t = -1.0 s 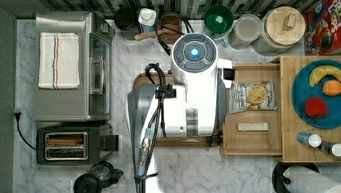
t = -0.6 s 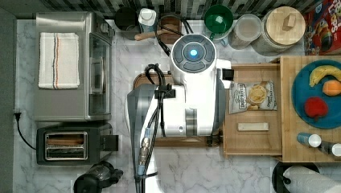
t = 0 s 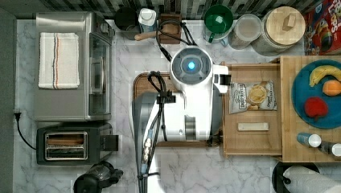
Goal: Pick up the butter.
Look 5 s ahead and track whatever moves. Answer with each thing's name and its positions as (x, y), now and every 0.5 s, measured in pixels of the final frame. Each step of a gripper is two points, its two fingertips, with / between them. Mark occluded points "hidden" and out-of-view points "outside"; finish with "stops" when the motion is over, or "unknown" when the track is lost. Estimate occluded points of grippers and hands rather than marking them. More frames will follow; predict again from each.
gripper: (195, 88)/(191, 84) (202, 110)/(199, 106) (227, 115)/(225, 111) (251, 118)/(248, 109) (268, 126)/(260, 102) (276, 127)/(269, 103) (263, 139)/(257, 116) (255, 143)/(249, 122) (258, 144)/(253, 123) (259, 142)/(254, 122) (259, 134)/(257, 125)

